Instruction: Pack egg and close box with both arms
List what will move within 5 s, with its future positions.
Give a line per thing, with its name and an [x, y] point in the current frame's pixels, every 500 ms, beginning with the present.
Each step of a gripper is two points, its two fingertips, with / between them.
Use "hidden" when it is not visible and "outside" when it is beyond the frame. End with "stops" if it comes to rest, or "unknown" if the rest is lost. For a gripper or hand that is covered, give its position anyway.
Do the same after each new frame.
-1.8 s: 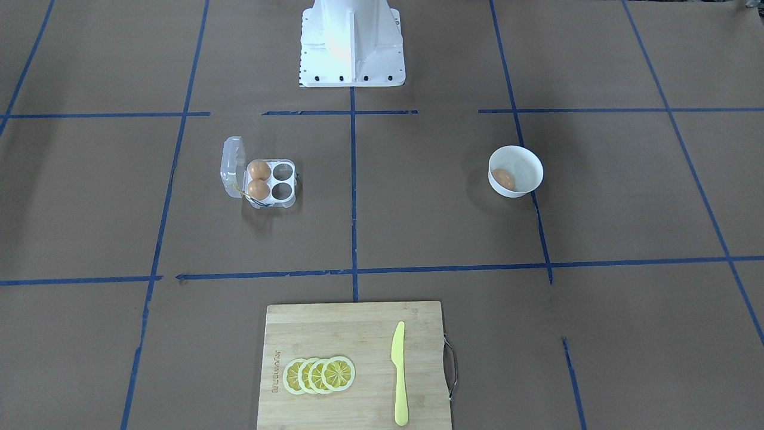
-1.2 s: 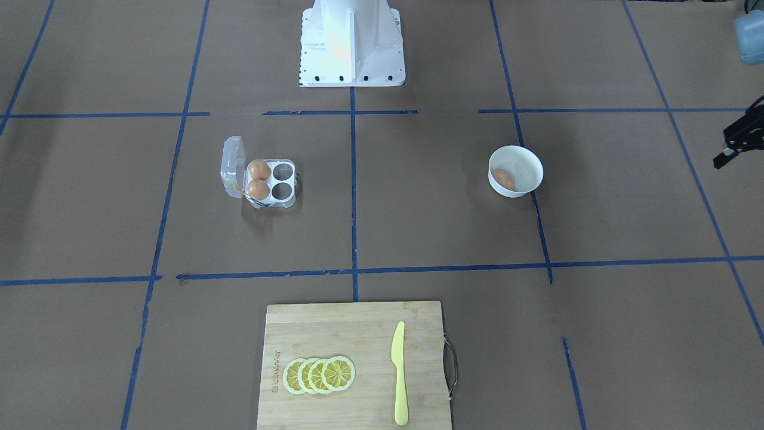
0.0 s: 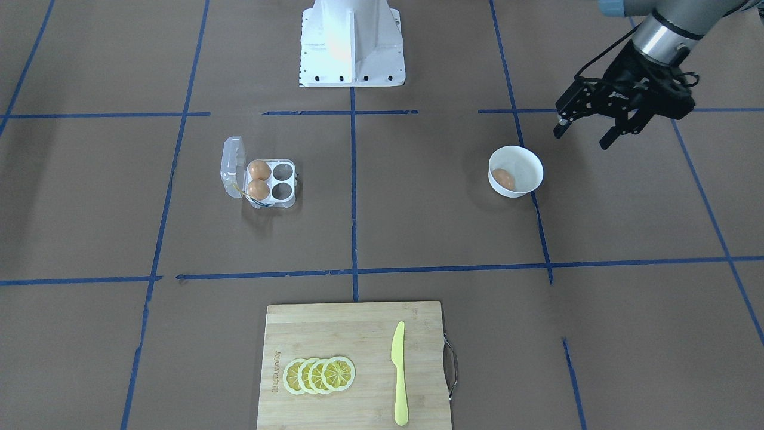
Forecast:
robot's left gripper: [603, 148]/[560, 137] [556, 148]/[517, 149] [534, 154]/[503, 157] [524, 162]/[495, 166] [524, 166]/[497, 169] [521, 173]/[494, 176] [517, 179]/[490, 182] [520, 181]/[493, 184] [523, 184]/[496, 187] [523, 185]/[498, 188] [528, 183]/[503, 187]

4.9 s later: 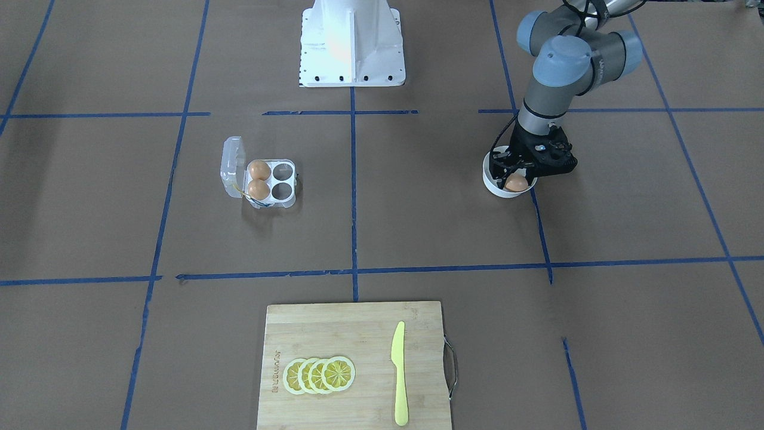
brown egg: [516, 183] [494, 170] [465, 158] [365, 161] [310, 165] [277, 171] [278, 177] [279, 183] stops
robot's left gripper: [527, 184]/[502, 188] [539, 164]/[513, 166] [476, 164]/[450, 162] [369, 167]/[342, 164] [302, 171]/[276, 167] [287, 174]/[262, 170] [295, 170]/[255, 163] [332, 170]/[288, 162] [433, 176]/[384, 170] [550, 206]/[493, 200] [608, 215]/[549, 207]
robot's right gripper: outside outside outside outside outside outside outside outside [38, 171]/[8, 174] [110, 160]/[110, 160] [210, 162]/[210, 162]

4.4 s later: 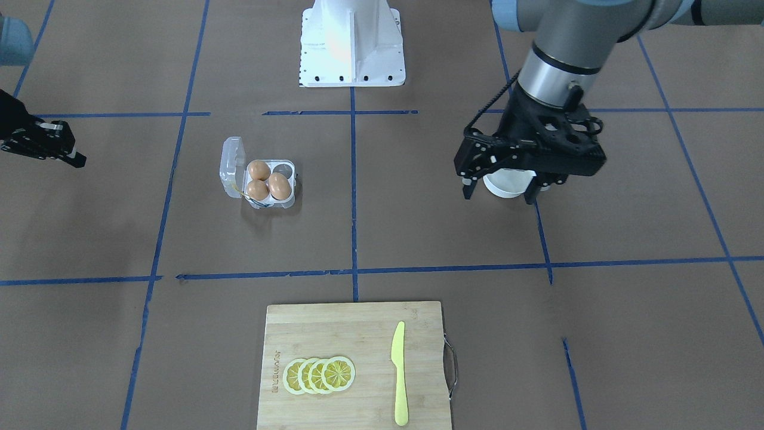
robot's left gripper: [525, 201]/[469, 195] [599, 213]/[539, 205] [630, 220]/[569, 211] [646, 222]/[586, 212] [697, 221]/[636, 205] outside/[734, 185] outside outside outside stops
robot's right gripper: [92, 162]/[88, 163] [184, 161]/[184, 161] [266, 163]/[266, 163] [299, 156]/[296, 156] [256, 173]/[215, 175] [106, 192]/[50, 199] outside outside outside outside outside

